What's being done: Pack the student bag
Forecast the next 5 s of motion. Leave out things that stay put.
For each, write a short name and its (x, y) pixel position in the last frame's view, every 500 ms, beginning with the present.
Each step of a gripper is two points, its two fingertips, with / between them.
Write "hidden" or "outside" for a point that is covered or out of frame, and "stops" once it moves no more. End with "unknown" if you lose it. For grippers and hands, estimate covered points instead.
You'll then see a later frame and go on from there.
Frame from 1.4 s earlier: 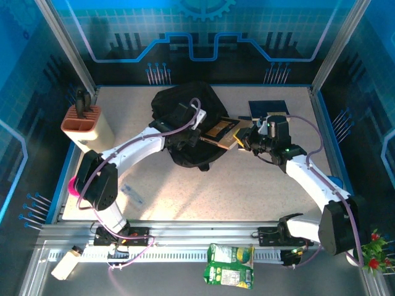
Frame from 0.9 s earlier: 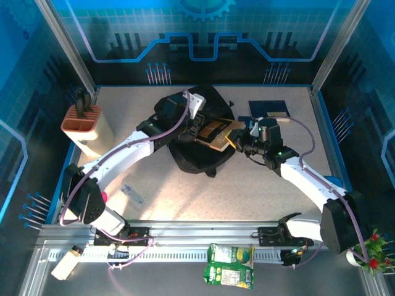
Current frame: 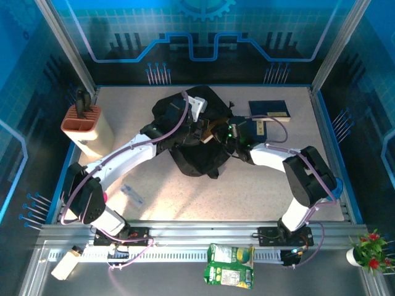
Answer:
blue book with yellow label: (252, 133) (252, 133) (252, 133) (252, 133) (252, 144) (251, 154) (250, 163) (250, 163) (250, 163) (247, 165) (247, 165)
robot's left gripper: (206, 122)/(207, 122) (201, 120)/(201, 120) (191, 122)/(191, 122) (173, 124)/(188, 127) (169, 132)/(189, 134) (183, 132)/(202, 133) (211, 136)/(230, 136) (231, 154)/(247, 151) (231, 166)/(242, 163) (230, 168)/(239, 166) (230, 168)/(239, 166)
robot's right gripper: (212, 130)/(213, 132) (198, 130)/(203, 139) (213, 128)/(222, 140) (237, 131)/(250, 140) (235, 126)/(248, 133) (237, 145)/(250, 152) (242, 141)/(256, 149) (258, 143)/(270, 148) (259, 158)/(269, 162) (254, 169)/(262, 173) (257, 165)/(264, 168)

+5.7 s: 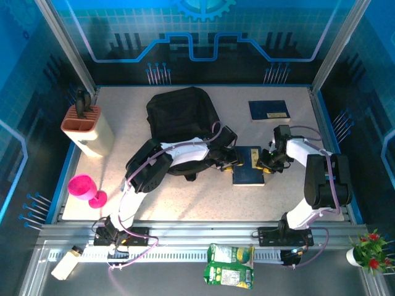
blue book with yellow label: (248, 165) (252, 161) (250, 160) (234, 137) (213, 120) (205, 115) (215, 113) (240, 115) (253, 125) (255, 129) (255, 129)
robot's left gripper: (232, 168)/(241, 165) (243, 163)/(248, 160) (242, 164)/(245, 163) (234, 142)/(236, 141) (202, 126)/(203, 125) (203, 119)/(204, 118) (201, 126)/(203, 122) (189, 137)/(201, 134) (204, 151)/(213, 152) (208, 152)/(214, 155) (209, 155)/(213, 156)
robot's right gripper: (259, 168)/(263, 170) (261, 166)/(264, 168) (259, 165)/(263, 168) (259, 148)/(267, 158) (234, 131)/(236, 143) (217, 122)/(218, 133) (216, 124)/(216, 125) (248, 122)/(248, 123) (261, 131)/(261, 132) (261, 135)/(261, 137) (261, 136)/(261, 137)

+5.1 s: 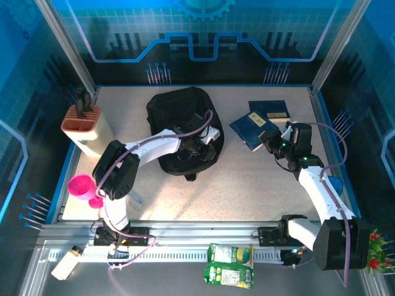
blue book with yellow label: (255, 129) (241, 136) (228, 143) (216, 145) (205, 140) (196, 137) (196, 140) hidden hidden hidden hidden
blue book with yellow label: (269, 110) (269, 110) (269, 110) (269, 110) (269, 110) (269, 110) (269, 110) (269, 110) (269, 110) (269, 111) (265, 118)
robot's left gripper: (210, 155)/(212, 156) (207, 137)/(207, 137) (208, 123)/(208, 123) (209, 123)/(209, 123) (207, 121)/(207, 121) (201, 115)/(201, 115) (198, 119)/(198, 119) (184, 134)/(200, 133) (175, 134)/(194, 132) (177, 136)/(195, 134) (180, 139)/(197, 137)
robot's right gripper: (261, 136)/(261, 137) (262, 140)/(262, 141) (240, 149)/(241, 150) (220, 151)/(221, 152) (211, 142)/(212, 144) (199, 139)/(203, 144) (218, 133)/(227, 146) (250, 121)/(263, 132) (243, 105)/(255, 114) (245, 105)/(256, 115) (247, 120)/(259, 129)

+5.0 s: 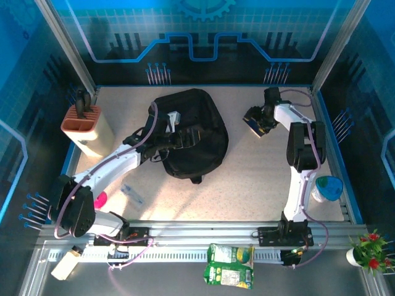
blue book with yellow label: (265, 118) (263, 152) (262, 157) (261, 162) (261, 164) (261, 165) (261, 165) (262, 165) (263, 163) (262, 160) (241, 138)
robot's left gripper: (180, 139)/(197, 137) (188, 136)/(205, 133) (211, 132)/(228, 131) (228, 142)/(243, 142) (237, 147)/(250, 146) (245, 161)/(253, 161) (242, 165)/(250, 165) (245, 166)/(253, 165) (253, 163)/(258, 162) (255, 163)/(257, 162) (241, 141)/(242, 141)
robot's right gripper: (247, 120)/(259, 129) (251, 155)/(264, 164) (255, 133)/(268, 141) (250, 140)/(260, 146) (255, 140)/(265, 146) (274, 157)/(281, 160) (272, 162)/(277, 165) (272, 164)/(276, 167) (272, 163)/(276, 167) (271, 162)/(276, 166) (265, 137)/(274, 148)

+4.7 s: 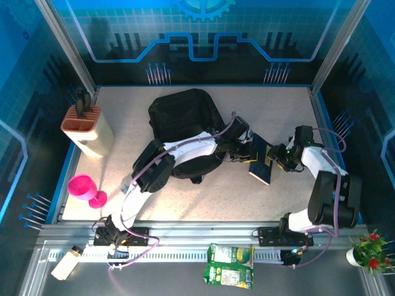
blue book with yellow label: (261, 158) (227, 125) (216, 118) (209, 115) (209, 115) (231, 113) (257, 123) (258, 126) stops
robot's left gripper: (254, 159)/(255, 159) (221, 131)/(222, 130) (203, 127)/(204, 126) (205, 122)/(206, 121) (205, 123)/(206, 121) (198, 136)/(205, 129) (205, 147)/(217, 147) (211, 157)/(219, 161) (213, 157)/(218, 160) (213, 158)/(217, 160) (215, 160)/(217, 162)
robot's right gripper: (269, 157)/(277, 164) (258, 133)/(265, 145) (236, 131)/(239, 144) (219, 127)/(219, 138) (218, 126)/(218, 129) (238, 124)/(238, 125) (262, 132)/(262, 133) (262, 135)/(263, 136) stops

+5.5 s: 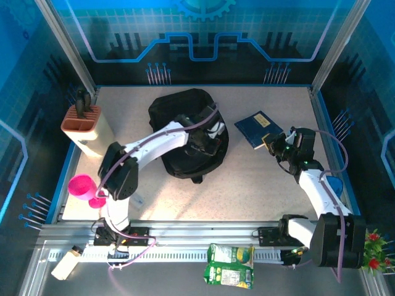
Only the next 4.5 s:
blue book with yellow label: (259, 130) (245, 136) (231, 138) (218, 137) (207, 136) (206, 137) hidden hidden hidden hidden
robot's left gripper: (212, 151)/(213, 151) (212, 127)/(212, 127) (220, 122)/(220, 122) (221, 122)/(221, 122) (217, 118)/(217, 118) (216, 125)/(221, 125) (177, 140)/(185, 137) (161, 147)/(164, 144) (164, 146)/(167, 143) (166, 149)/(169, 146)
robot's right gripper: (264, 138)/(264, 139) (260, 140)/(260, 141) (235, 149)/(236, 150) (221, 145)/(221, 146) (209, 140)/(215, 147) (239, 129)/(248, 139) (241, 135)/(252, 146) (239, 138)/(250, 149) (239, 139)/(250, 149) (238, 141)/(248, 152)

